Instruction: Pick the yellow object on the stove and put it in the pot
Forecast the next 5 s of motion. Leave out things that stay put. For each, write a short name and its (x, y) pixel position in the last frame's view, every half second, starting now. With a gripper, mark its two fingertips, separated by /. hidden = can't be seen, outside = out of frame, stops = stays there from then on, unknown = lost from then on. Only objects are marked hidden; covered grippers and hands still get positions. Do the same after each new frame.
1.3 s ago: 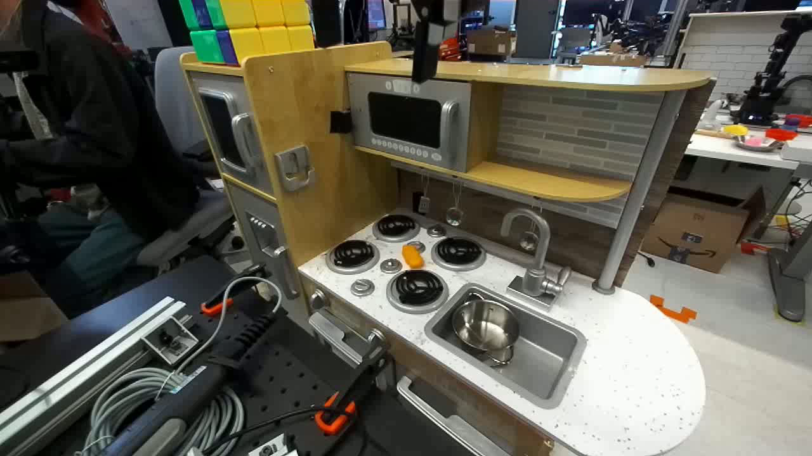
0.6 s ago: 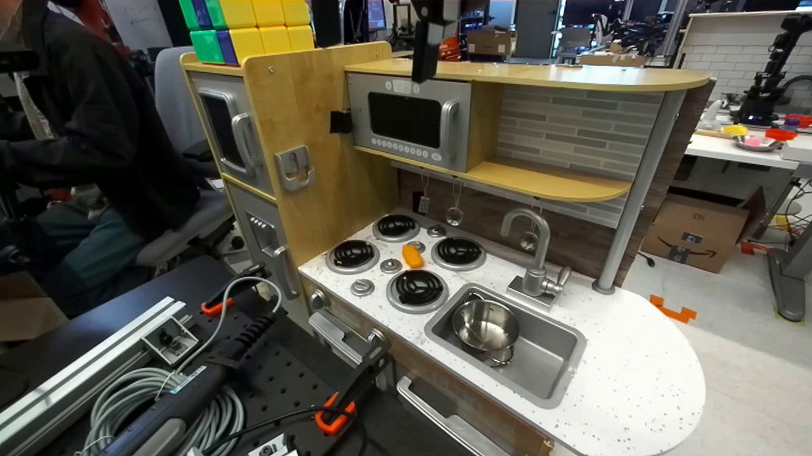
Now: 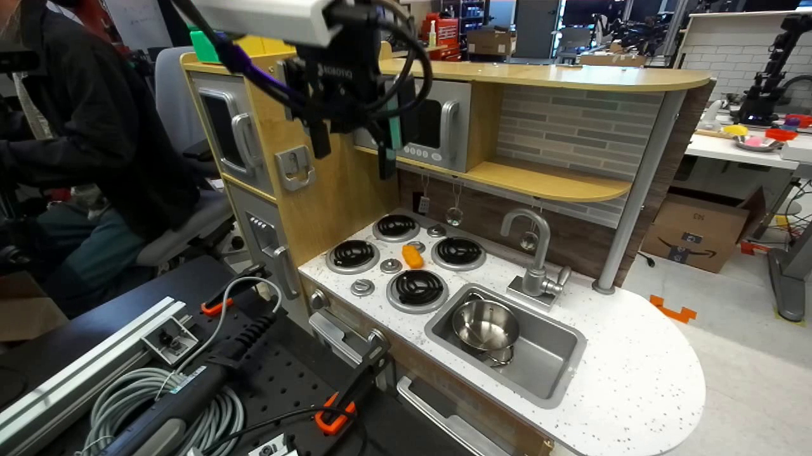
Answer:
gripper: (387, 173)/(326, 155) (393, 221)/(352, 207) (413, 233)/(381, 221) (417, 236)/(386, 225) (456, 246)/(414, 248) (454, 247)/(409, 251) (433, 266)/(392, 267) (416, 248)/(379, 246) (433, 224)/(398, 224) (433, 242)/(399, 242) (426, 254)/(394, 253)

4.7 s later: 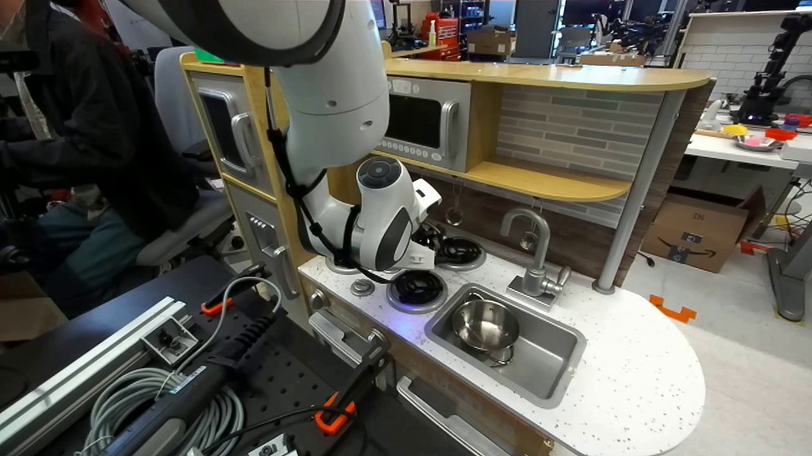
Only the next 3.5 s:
gripper: (430, 248)/(396, 247) (420, 256)/(398, 255) (416, 245)/(402, 244) (447, 263)/(430, 260) (499, 328)/(480, 320) (493, 338)/(475, 327) (494, 340)/(465, 319) (491, 298)/(459, 269)

